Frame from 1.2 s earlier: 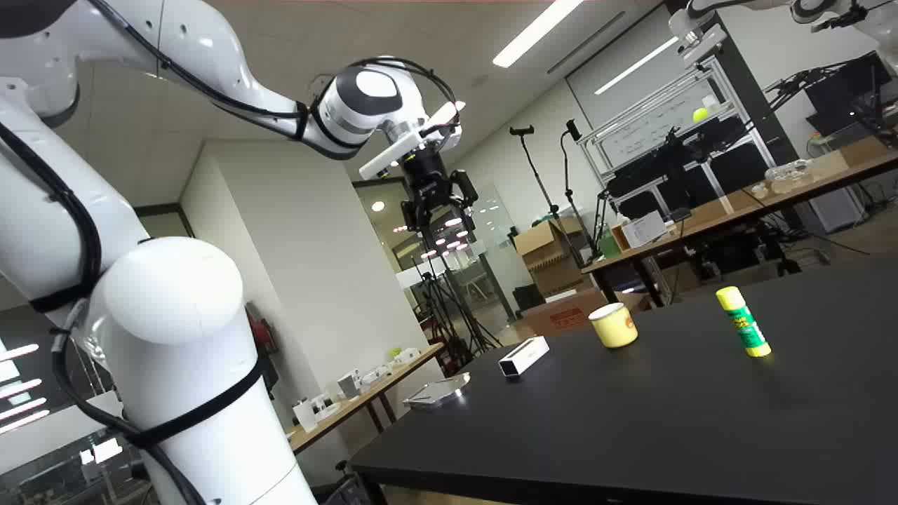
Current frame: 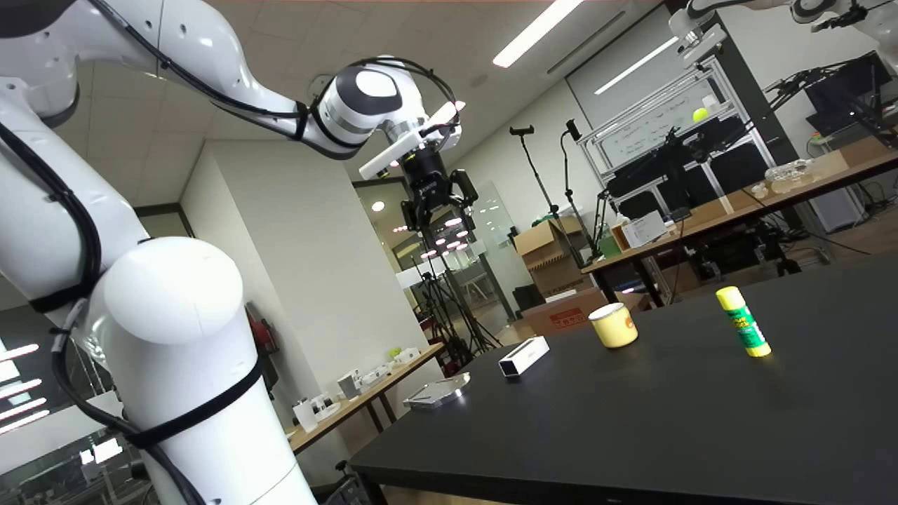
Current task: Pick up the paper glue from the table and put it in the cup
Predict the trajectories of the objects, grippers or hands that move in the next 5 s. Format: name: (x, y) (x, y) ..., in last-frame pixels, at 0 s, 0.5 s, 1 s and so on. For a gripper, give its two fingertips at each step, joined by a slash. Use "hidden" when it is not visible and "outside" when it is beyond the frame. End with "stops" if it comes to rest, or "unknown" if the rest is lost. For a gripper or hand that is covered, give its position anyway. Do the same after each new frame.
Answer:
gripper: (472, 228)/(436, 245) (472, 228)/(436, 245) (472, 228)/(436, 245) (504, 220)/(467, 241) (588, 196)/(549, 223) (673, 194)/(628, 220) (719, 225)/(669, 246) (736, 251)/(683, 269) (750, 276)/(696, 291) (756, 295)/(708, 307) (745, 299)/(724, 304)

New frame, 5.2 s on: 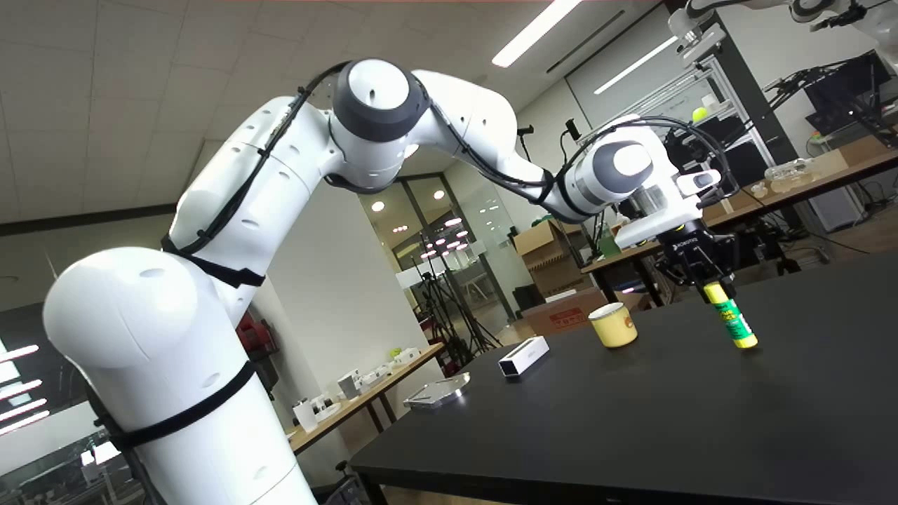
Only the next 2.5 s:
green and yellow glue stick: (730, 314) (651, 262) (591, 254) (597, 281) (601, 300) (605, 312)
gripper: (734, 293)/(714, 298) (652, 244)/(638, 250) (592, 240)/(581, 245) (596, 268)/(585, 273) (602, 287)/(591, 291) (603, 295)/(592, 300)

